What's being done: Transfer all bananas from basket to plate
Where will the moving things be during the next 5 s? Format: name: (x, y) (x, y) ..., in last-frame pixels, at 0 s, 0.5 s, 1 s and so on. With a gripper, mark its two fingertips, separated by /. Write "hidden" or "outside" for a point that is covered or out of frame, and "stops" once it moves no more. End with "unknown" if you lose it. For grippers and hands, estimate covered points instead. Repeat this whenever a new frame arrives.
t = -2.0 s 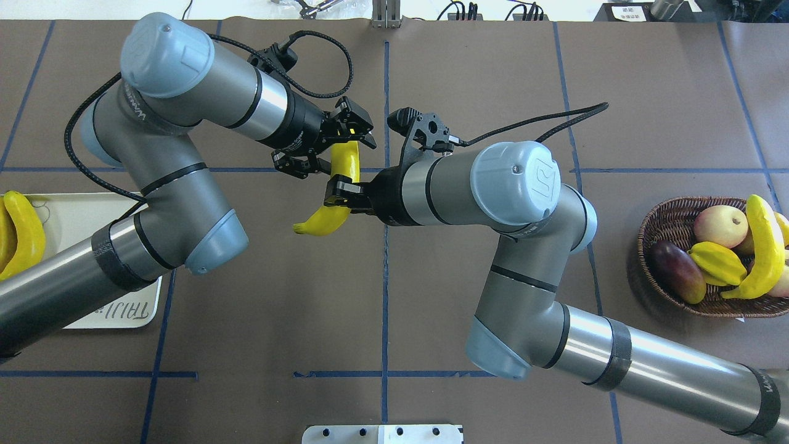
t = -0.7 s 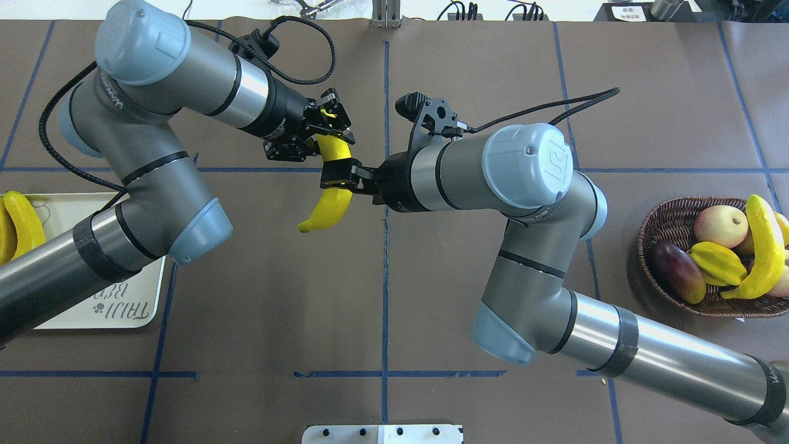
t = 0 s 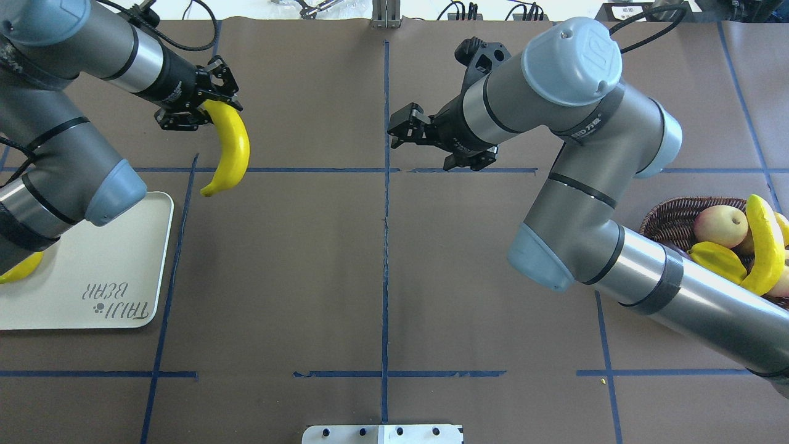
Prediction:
yellow banana: (229, 147) (155, 184) (81, 220) (50, 241) stops
robot's left gripper: (207, 124)/(223, 110) (120, 166)/(138, 155) (56, 203)/(76, 194) (36, 216)/(57, 207) (4, 202)/(50, 185) outside/(42, 166) (15, 167)/(62, 154) (21, 163)/(69, 151) stops
robot's right gripper: (413, 144)/(462, 162) (502, 140)/(556, 148) (537, 140)/(591, 140) (538, 140)/(593, 140) (539, 139)/(594, 139) (578, 135)/(633, 132) (689, 185)/(747, 177) (759, 233)/outside (763, 236)/outside (749, 242)/outside (744, 246)/outside

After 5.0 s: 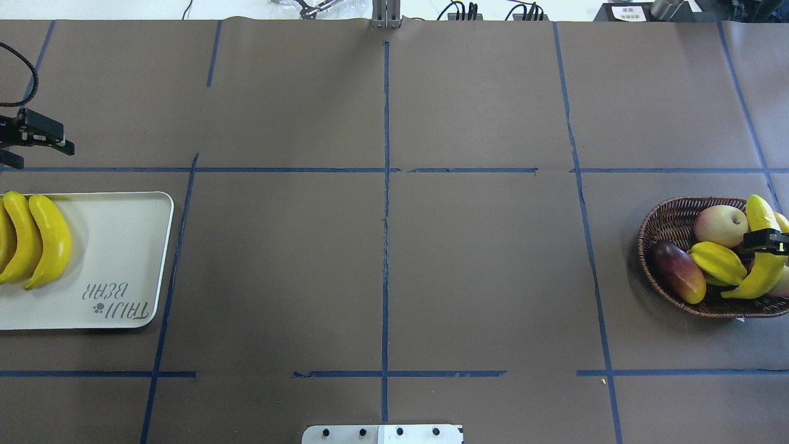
yellow banana: (762, 249) (759, 246) (751, 237) (734, 217) (647, 197) (523, 178) (442, 183) (380, 196) (362, 201) (353, 207) (351, 211)
robot's left gripper: (23, 163)/(70, 151) (23, 164)/(70, 151) (23, 164)/(70, 151) (26, 160)/(72, 148) (45, 146)/(90, 135) (106, 135)/(149, 123) (200, 131)/(244, 110) (266, 137)/(313, 106) (308, 162)/(356, 131) (327, 182)/(375, 154) (342, 185)/(379, 164)
robot's right gripper: (744, 246)/outside (748, 247)/(769, 250) (746, 239)/(768, 243) (710, 204)/(731, 208) (597, 167)/(616, 171) (470, 171)/(489, 176) (397, 184)/(416, 190) (364, 196)/(383, 201) (347, 198)/(367, 204) stops

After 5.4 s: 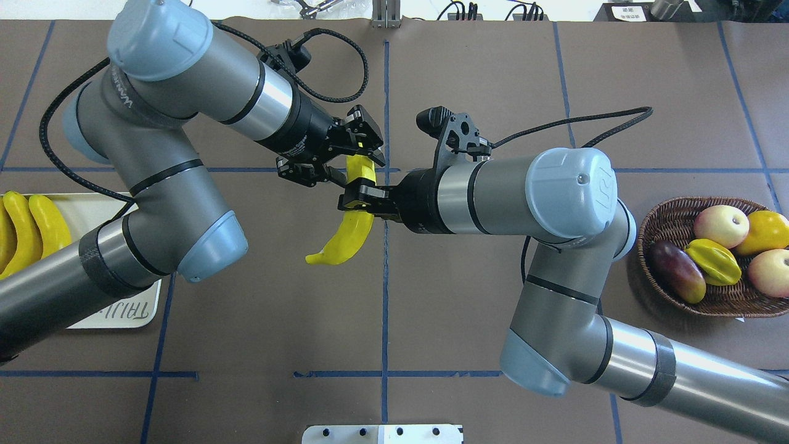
yellow banana: (350, 213) (350, 213) (351, 213) (323, 200) (213, 174) (150, 197) (97, 221) (75, 234) stops
robot's left gripper: (346, 183)/(381, 163) (357, 180)/(376, 169) (354, 177)/(373, 166) (309, 154)/(327, 142) (209, 139)/(225, 127) (126, 176)/(142, 164) (76, 192)/(94, 182) (60, 205)/(78, 196) (26, 197)/(71, 178) outside outside
robot's right gripper: (342, 203)/(363, 209) (341, 203)/(361, 209) (337, 191)/(375, 203) (367, 166)/(414, 184) (437, 145)/(485, 157) (533, 119)/(583, 122) (582, 112)/(632, 111) (586, 112)/(635, 111) (596, 107)/(646, 106) (678, 90)/(729, 79) outside

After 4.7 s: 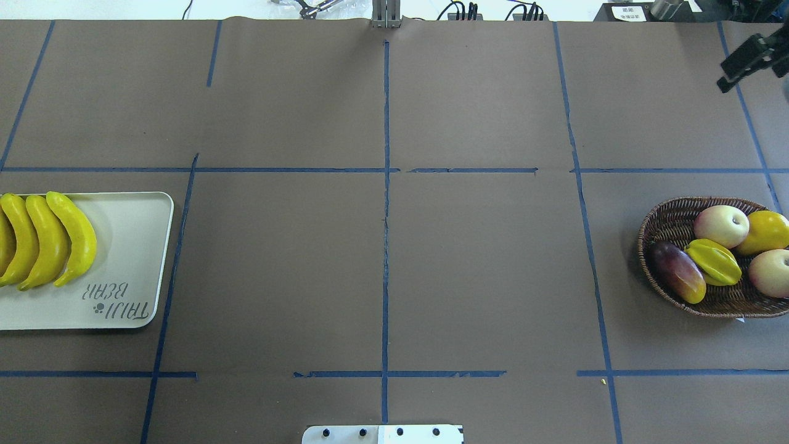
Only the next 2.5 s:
robot's right gripper: (746, 89)/outside outside outside outside stops

